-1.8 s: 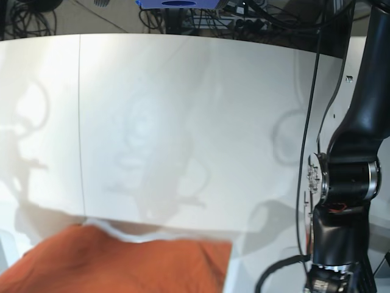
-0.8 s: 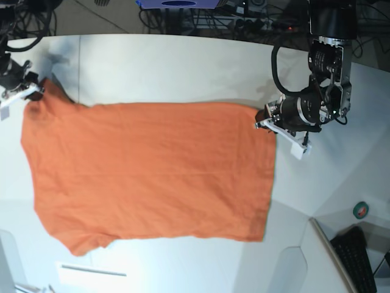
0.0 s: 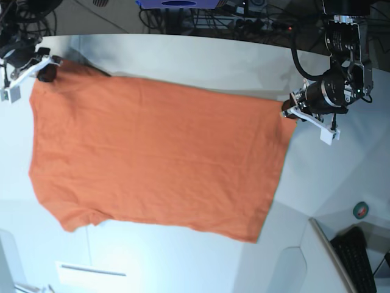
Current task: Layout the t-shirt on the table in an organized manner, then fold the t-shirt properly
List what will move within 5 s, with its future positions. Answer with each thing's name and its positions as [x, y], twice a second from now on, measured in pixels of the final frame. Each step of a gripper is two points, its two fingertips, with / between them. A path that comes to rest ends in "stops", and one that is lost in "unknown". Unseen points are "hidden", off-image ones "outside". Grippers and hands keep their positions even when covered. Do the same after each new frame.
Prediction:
orange t-shirt: [154, 152] [154, 159] [154, 165] [154, 170] stops
robot's left gripper: [286, 114]/[285, 115] [282, 131]/[281, 131] [282, 146]/[282, 147] [282, 156]/[281, 157] [279, 158]/[278, 159] [280, 156]/[279, 157] [280, 157]/[279, 158] [289, 160]/[272, 171] [315, 128]/[297, 153] [296, 132]/[280, 158] [286, 140]/[286, 141]
robot's right gripper: [49, 83]/[48, 83] [48, 117]/[47, 117] [49, 137]/[49, 137] [50, 149]/[49, 149] [52, 156]/[51, 156] [52, 163]/[52, 163] [55, 154]/[54, 154] [48, 158]/[37, 150] [36, 125]/[24, 116] [43, 108]/[36, 93] [49, 117]/[48, 101]

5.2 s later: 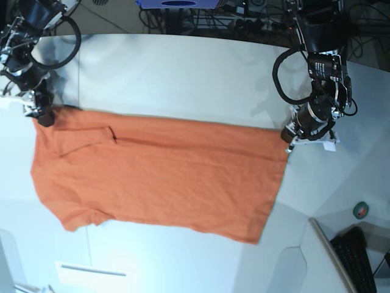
orange t-shirt: [154, 173] [156, 153] [159, 133] [161, 116] [161, 114] stops
robot's left gripper: [286, 140]/[286, 141] [286, 139]/[285, 140] [295, 106]/[295, 106] [294, 68]/[293, 69] [294, 68]/[293, 69] [344, 62]/[330, 86] [354, 93]/[334, 112] [353, 87]/[333, 105] [353, 88]/[333, 106] [353, 93]/[333, 111] [313, 155]/[289, 173]
robot's right gripper: [46, 121]/[45, 104] [42, 112]/[42, 111] [38, 81]/[37, 80] [41, 57]/[41, 56] [37, 54]/[37, 53] [19, 62]/[14, 52] [31, 171]/[19, 165] [68, 188]/[55, 184] [64, 185]/[51, 180] [63, 178]/[60, 177] [63, 178]/[63, 178]

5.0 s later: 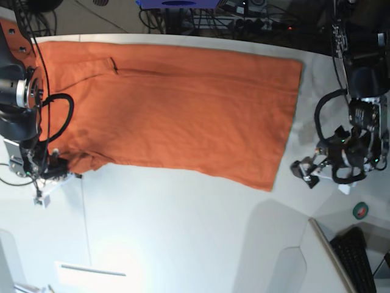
orange t-shirt: [161, 110] [161, 110] [161, 110] [161, 110] [159, 106] stops
robot's left gripper: [319, 153]/[296, 173] [303, 172]/[273, 180] [287, 171]/[256, 178] [273, 169]/[273, 169] [280, 156]/[279, 156] [278, 135]/[278, 135] [292, 137]/[264, 149] [300, 149]/[274, 165] [295, 148]/[268, 159] [292, 144]/[264, 154] [278, 147]/[262, 153]

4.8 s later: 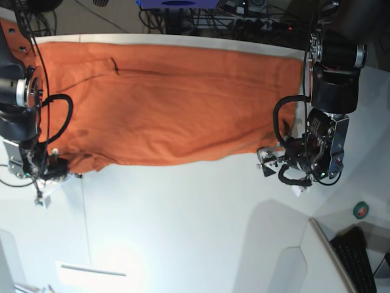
orange t-shirt: [157, 104] [158, 104] [160, 108] [162, 127] [162, 125] [161, 123] [162, 106] [162, 104] [162, 102] stops
robot's left gripper: [284, 146]/[259, 155] [275, 150]/[267, 152] [273, 171]/[272, 171] [275, 193]/[274, 193] [276, 179]/[275, 179] [276, 168]/[276, 169] [276, 146]/[275, 147] [278, 135]/[277, 135] [275, 128]/[275, 129] [277, 116]/[276, 116] [287, 118]/[272, 118]
robot's right gripper: [63, 178]/[63, 178] [64, 178]/[63, 178] [63, 184]/[62, 184] [57, 203]/[56, 203] [56, 196]/[56, 196] [55, 185]/[54, 185] [35, 141]/[34, 141] [47, 123]/[47, 123] [45, 123]/[45, 123] [47, 114]/[46, 114] [47, 106]/[35, 104]

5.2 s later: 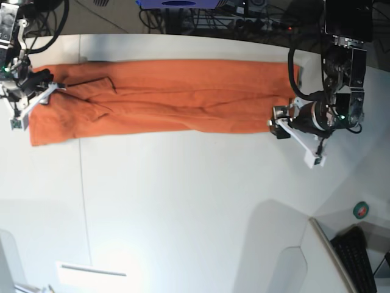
orange t-shirt: [161, 98] [161, 98] [163, 99] [165, 100] [166, 100] [167, 102] [167, 102] [167, 102] [169, 101] [171, 100] [199, 101]
robot's left gripper: [296, 127]/[273, 128] [274, 111]/[274, 111] [283, 113]/[283, 113] [284, 111]/[284, 111] [286, 110]/[286, 110] [291, 123]/[291, 123] [330, 108]/[310, 120] [303, 111]/[282, 121] [293, 104]/[272, 111] [288, 102]/[287, 103] [323, 111]/[321, 112]
robot's right gripper: [46, 105]/[34, 104] [37, 132]/[37, 132] [32, 126]/[31, 126] [31, 147]/[31, 147] [41, 138]/[41, 138] [24, 147]/[23, 147] [20, 149]/[20, 149] [24, 145]/[24, 145] [24, 142]/[24, 142] stops

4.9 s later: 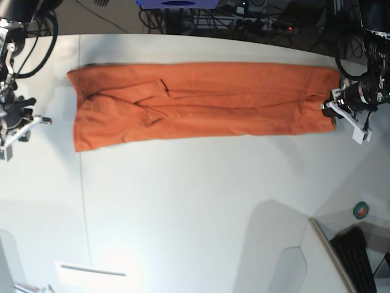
orange t-shirt: [202, 101] [186, 102] [171, 102] [166, 102] stops
robot's left gripper: [325, 112]/[324, 113] [289, 107]/[288, 108] [226, 115]/[224, 116] [205, 118]/[203, 118] [194, 123]/[193, 123] [200, 118]/[187, 122] [210, 128]/[173, 131] [366, 117]/[366, 117] [386, 79]/[386, 79] [377, 79]/[377, 79] [377, 79]/[377, 79]
robot's right gripper: [25, 142]/[24, 142] [25, 144]/[24, 144] [24, 145]/[24, 145] [24, 145]/[24, 145] [24, 145]/[24, 145] [26, 143]/[26, 143] [27, 143]/[27, 143] [138, 120]/[138, 121] [193, 88]/[169, 100] [188, 91]/[175, 97] [186, 89]/[185, 89]

